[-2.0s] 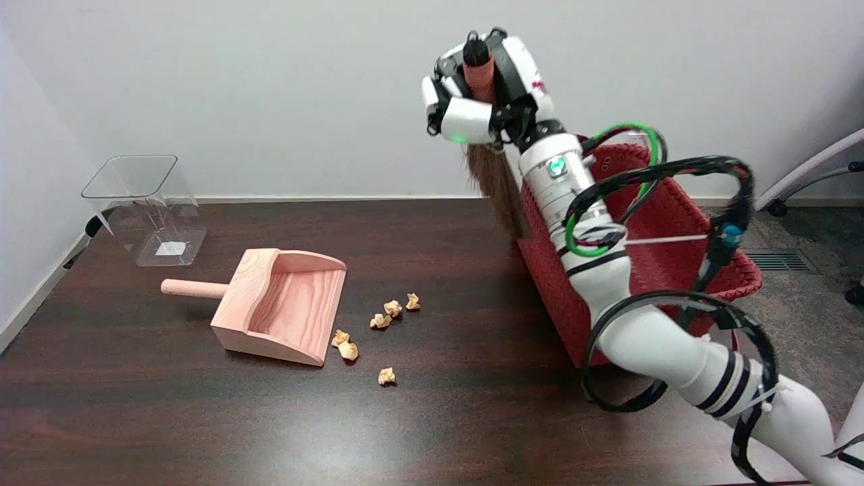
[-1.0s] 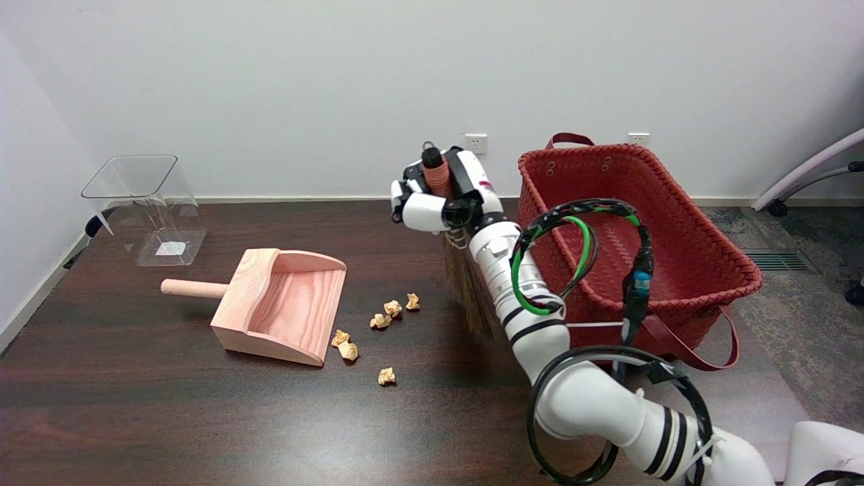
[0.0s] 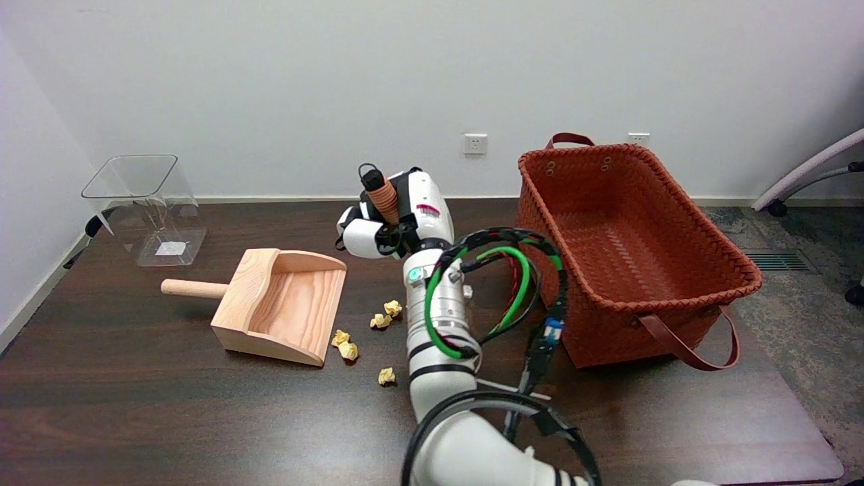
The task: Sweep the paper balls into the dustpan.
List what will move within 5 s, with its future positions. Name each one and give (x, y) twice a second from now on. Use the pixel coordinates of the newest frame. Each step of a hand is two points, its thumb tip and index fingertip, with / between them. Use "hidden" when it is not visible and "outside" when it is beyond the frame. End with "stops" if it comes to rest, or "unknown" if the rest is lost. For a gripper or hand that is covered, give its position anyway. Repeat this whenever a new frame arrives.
small straw broom: (429, 278) (431, 292) (432, 310) (426, 326) (396, 328) (370, 308) (355, 295) (344, 284) (333, 274) (319, 267) (325, 255)
crumpled yellow paper ball: (340, 339) (340, 339) (340, 339) (340, 339) (340, 339) hidden hidden hidden hidden (273, 301) (258, 317)
crumpled yellow paper ball: (348, 351) (348, 351) (348, 351) (348, 351) hidden hidden hidden hidden hidden (285, 321) (285, 321)
white five-fingered robot hand: (347, 216)/(365, 201) (356, 222)/(375, 212) (367, 230)/(386, 225) (360, 242)/(381, 237) (324, 242)/(344, 236) (305, 226)/(327, 222) (303, 211)/(325, 208) (305, 197)/(327, 195) (304, 184)/(325, 184) (292, 174)/(313, 173) (285, 165)/(306, 163)

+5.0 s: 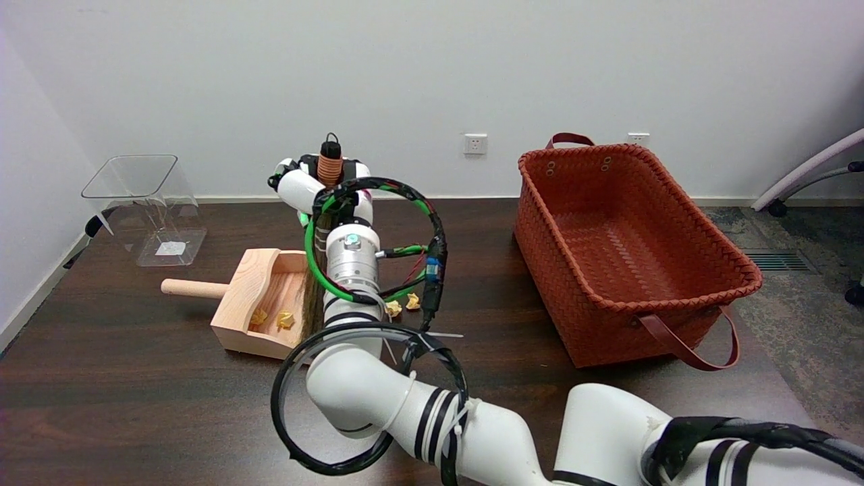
small straw broom: (325, 255) (363, 229) (420, 219) (449, 228) (439, 247) (410, 262) (381, 278) (344, 274) (312, 270) (292, 261) (300, 248)
crumpled yellow paper ball: (285, 321) (285, 321) (285, 321) (285, 321) (285, 321) (285, 321) (285, 321) (285, 321) (281, 320) (267, 320) (267, 320)
crumpled yellow paper ball: hidden (301, 346) (301, 346) (301, 346) (301, 346) (301, 346) (301, 346) (301, 346) (288, 333) (273, 328) (273, 328)
crumpled yellow paper ball: hidden (352, 297) (352, 297) (352, 297) (352, 297) (352, 297) (352, 297) hidden (267, 331) (259, 332) (259, 332)
crumpled yellow paper ball: (393, 309) hidden (393, 309) (393, 309) (393, 309) hidden hidden hidden (289, 323) hidden (279, 316)
crumpled yellow paper ball: (413, 302) (413, 302) hidden (413, 302) (413, 302) hidden hidden hidden hidden hidden (297, 331)
white five-fingered robot hand: (285, 165)/(306, 163) (305, 149)/(325, 142) (353, 145)/(372, 134) (379, 156)/(398, 144) (367, 176)/(384, 165) (334, 192)/(352, 182) (302, 208)/(320, 198) (276, 199)/(295, 190) (255, 190)/(274, 182) (242, 177)/(261, 170) (225, 178)/(246, 166)

